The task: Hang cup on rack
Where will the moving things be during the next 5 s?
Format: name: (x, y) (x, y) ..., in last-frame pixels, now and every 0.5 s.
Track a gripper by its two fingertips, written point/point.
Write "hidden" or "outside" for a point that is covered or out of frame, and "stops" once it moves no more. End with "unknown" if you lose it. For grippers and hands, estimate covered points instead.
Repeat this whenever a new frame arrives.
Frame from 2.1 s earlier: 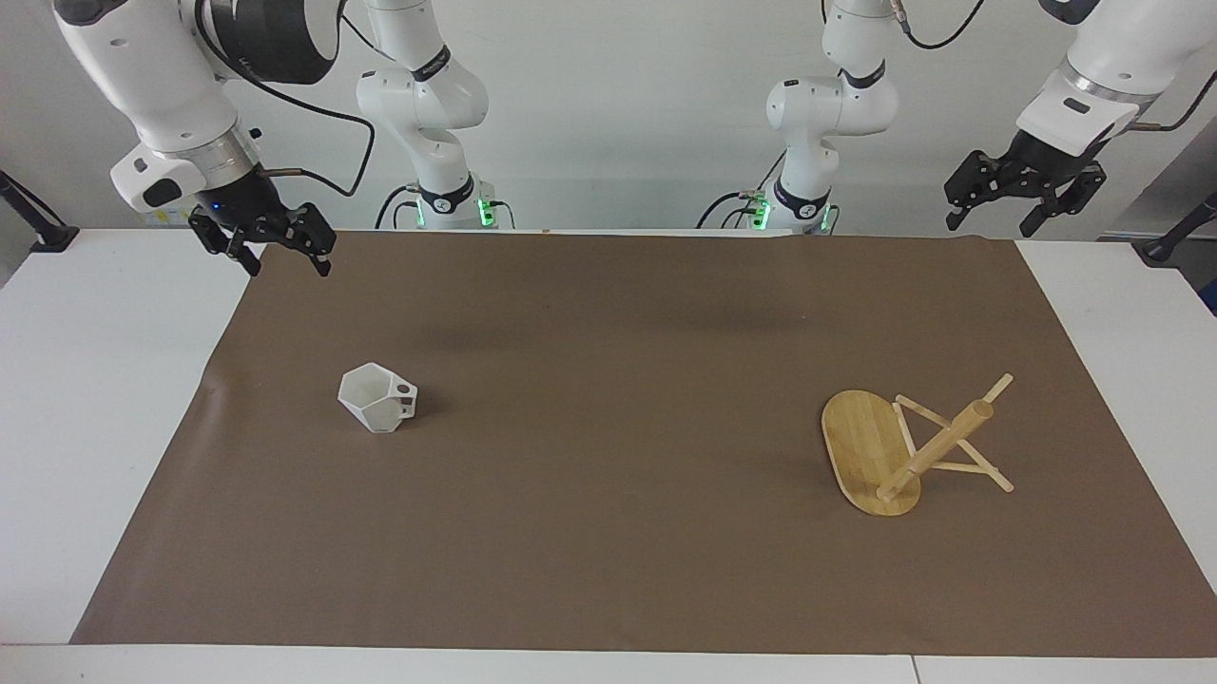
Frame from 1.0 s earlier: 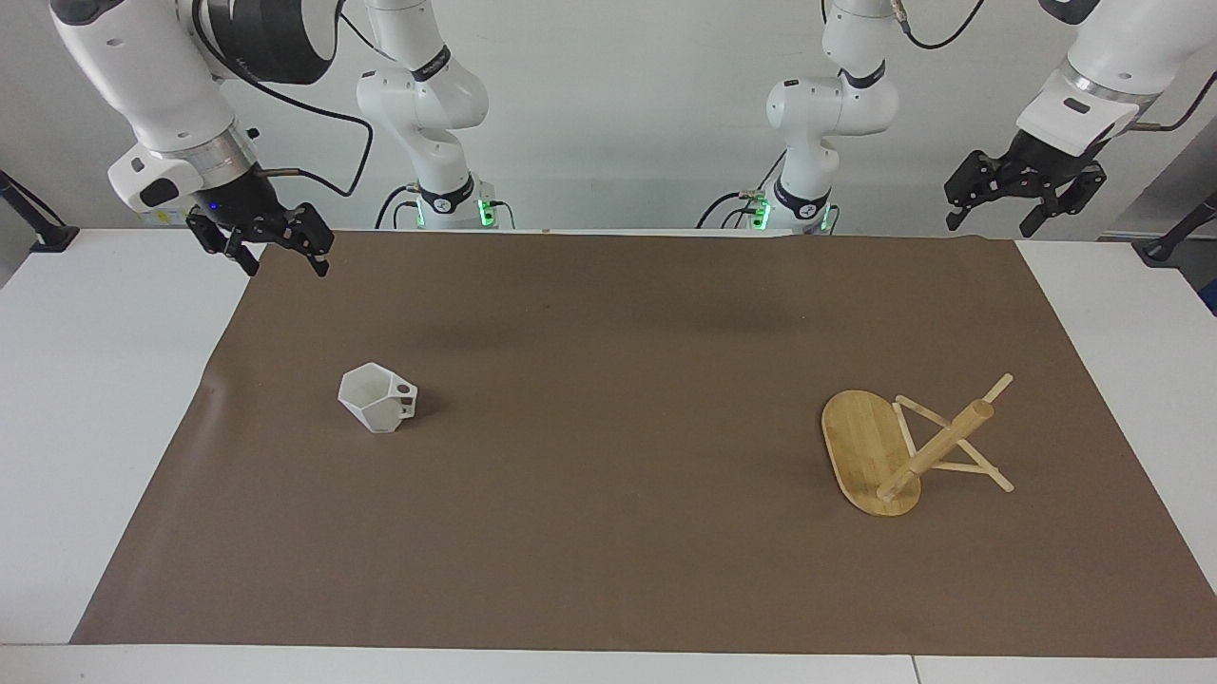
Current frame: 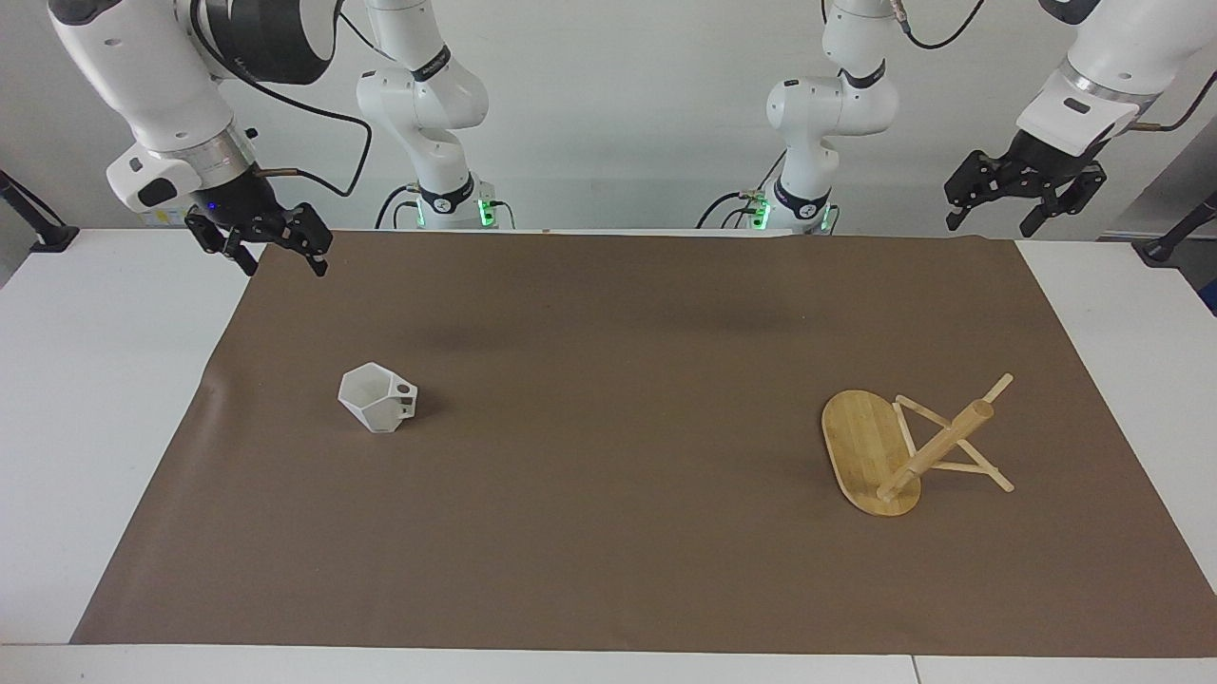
robot's right gripper: (255, 271)/(320, 271) (255, 271)/(320, 271) (253, 270)/(318, 271) (252, 270)/(317, 271) (250, 293)/(315, 295) (262, 323)/(324, 324) (274, 363)/(333, 366) (286, 387)/(343, 390) (299, 386)/(354, 390) (308, 383)/(359, 389) (315, 384)/(359, 393)

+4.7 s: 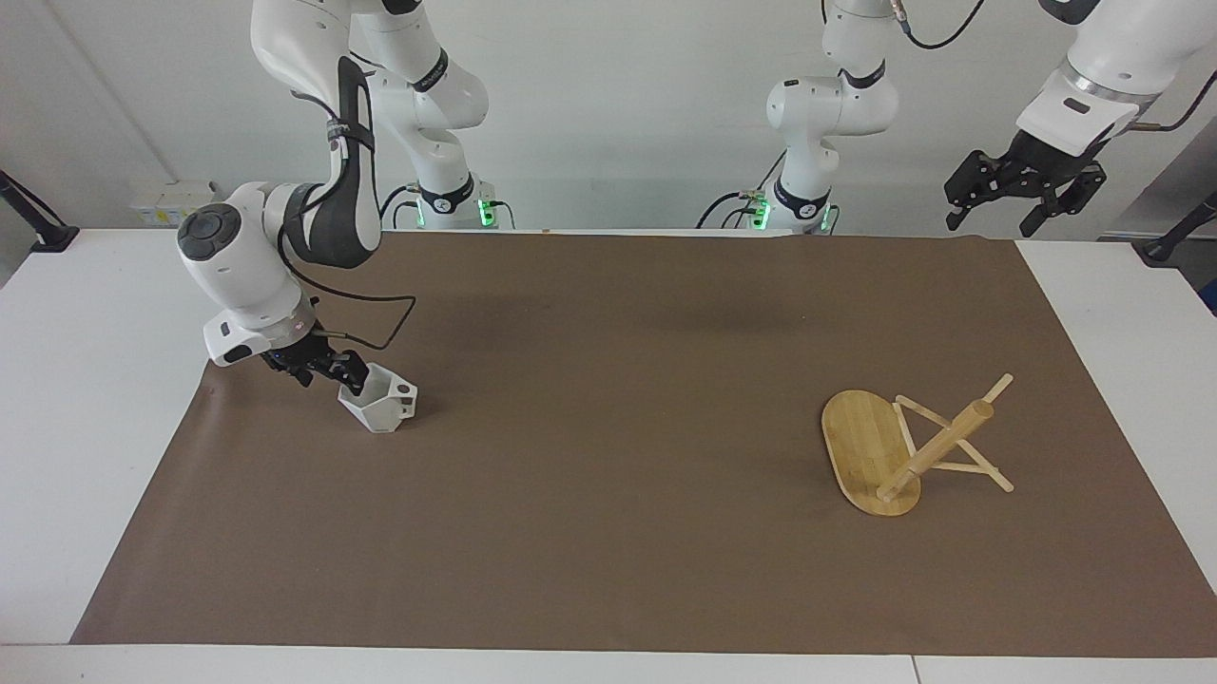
white hexagonal cup: (377, 397) (377, 397) (374, 398) (367, 394) (380, 383) (426, 360) (484, 329) (543, 305) (600, 288) (644, 300) (673, 310)
robot's left gripper: (957, 223)/(1027, 229) (957, 223)/(1027, 229) (957, 223)/(1027, 229) (957, 223)/(1027, 229) (957, 223)/(1027, 229) (957, 223)/(1027, 229) (957, 223)/(1027, 229) (957, 223)/(1027, 229) (957, 223)/(1027, 229) (944, 223)/(1015, 230) (912, 226)/(983, 239)
robot's right gripper: (310, 383)/(358, 391) (318, 385)/(361, 393) (337, 389)/(349, 391) (337, 386)/(339, 386) (344, 367)/(346, 367) (378, 351)/(379, 351) (445, 323)/(446, 322) (500, 303)/(502, 302) (560, 289)/(562, 288) (602, 300)/(604, 299) (632, 309)/(634, 308)

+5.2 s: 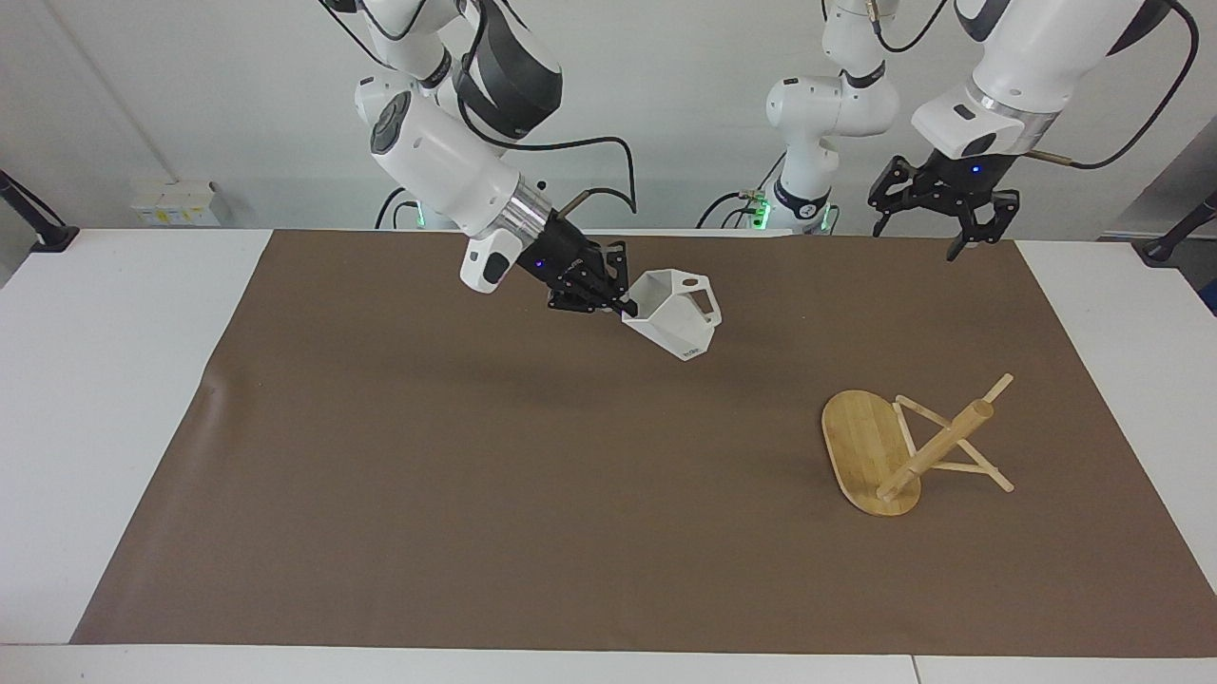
robot's left gripper: (882, 232)/(951, 253) (856, 239)/(917, 276) (844, 246)/(891, 295) (803, 266)/(829, 318) (769, 279)/(784, 329) (741, 292)/(758, 342) (723, 298)/(742, 349) (707, 296)/(725, 347) (699, 295)/(717, 346) (699, 304)/(714, 344) (700, 306)/(714, 343)

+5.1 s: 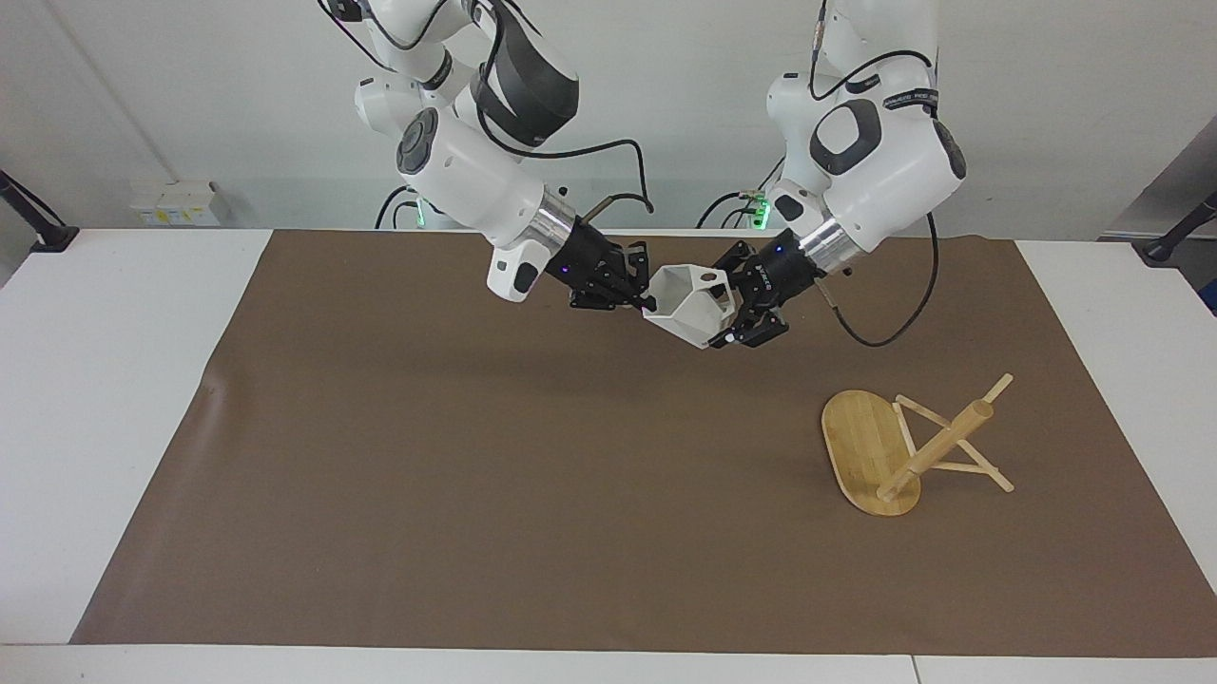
white hexagonal cup: (688, 304) (690, 304) (690, 303) (690, 302) (700, 304) (731, 309) (769, 313) (778, 325) (793, 336) (808, 352) (823, 372)
robot's left gripper: (701, 306)/(714, 343) (703, 306)/(715, 342) (704, 305)/(716, 342) (703, 304)/(714, 340) (710, 307)/(723, 343) (742, 308)/(757, 345) (779, 312)/(800, 349) (785, 316)/(810, 352) (798, 323)/(828, 357) (807, 332)/(843, 361) (815, 347)/(855, 372)
robot's right gripper: (650, 308)/(652, 307) (652, 307)/(653, 306) (652, 307)/(654, 306) (635, 315)/(660, 301) (625, 320)/(659, 300) (605, 316)/(639, 297) (511, 276)/(548, 260) (390, 275)/(427, 269) (330, 281)/(370, 282) (308, 288)/(349, 290) (266, 284)/(332, 286)

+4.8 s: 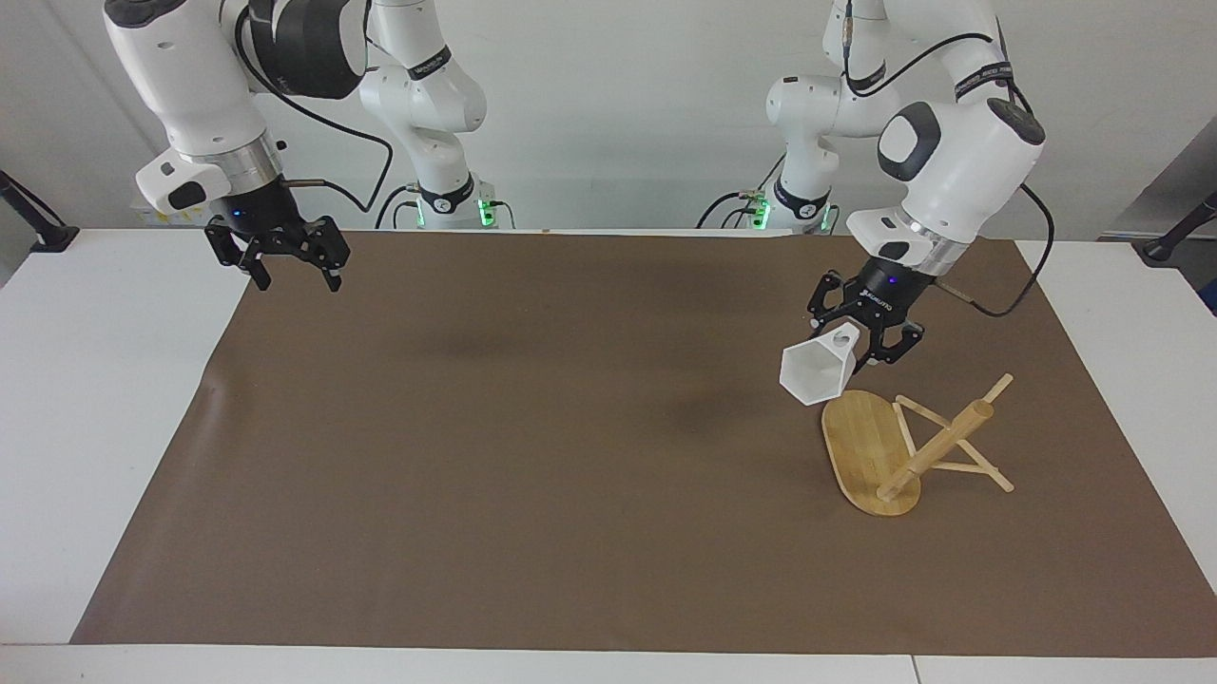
white hexagonal cup: (820, 365) (829, 388) (843, 401) (854, 407) (862, 414) (877, 419) (888, 425) (897, 429) (905, 435) (911, 439) (907, 445)
robot's left gripper: (814, 342)/(853, 369) (816, 362)/(857, 385) (823, 375)/(865, 394) (828, 381)/(870, 397) (830, 390)/(872, 402) (839, 396)/(881, 406) (847, 402)/(887, 408) (852, 408)/(886, 410) (859, 412)/(892, 413) (865, 417)/(897, 417) (865, 414)/(910, 416)
robot's right gripper: (271, 287)/(334, 288) (251, 282)/(316, 285) (252, 274)/(319, 276) (272, 249)/(341, 248) (252, 249)/(320, 252) (233, 254)/(300, 258) stops

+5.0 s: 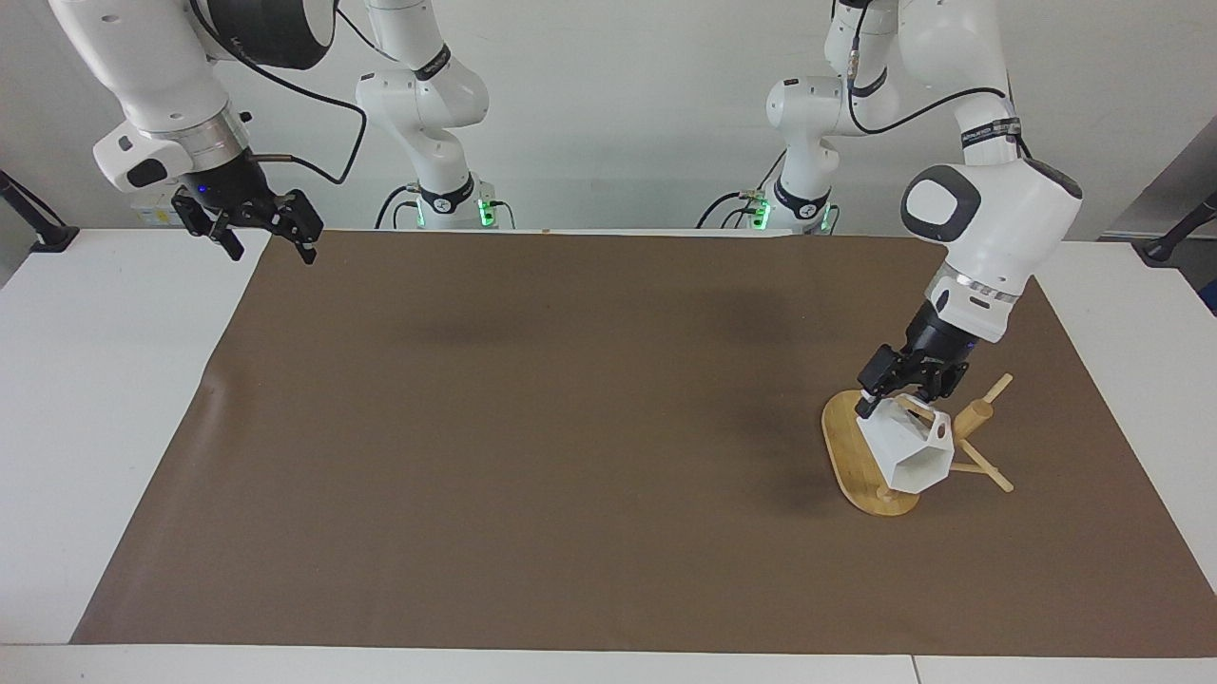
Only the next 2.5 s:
robot's left gripper: (865, 414)/(910, 416) (865, 414)/(910, 416) (881, 394)/(931, 398) (917, 348)/(982, 350) (952, 276)/(1027, 280) (960, 236)/(1035, 241)

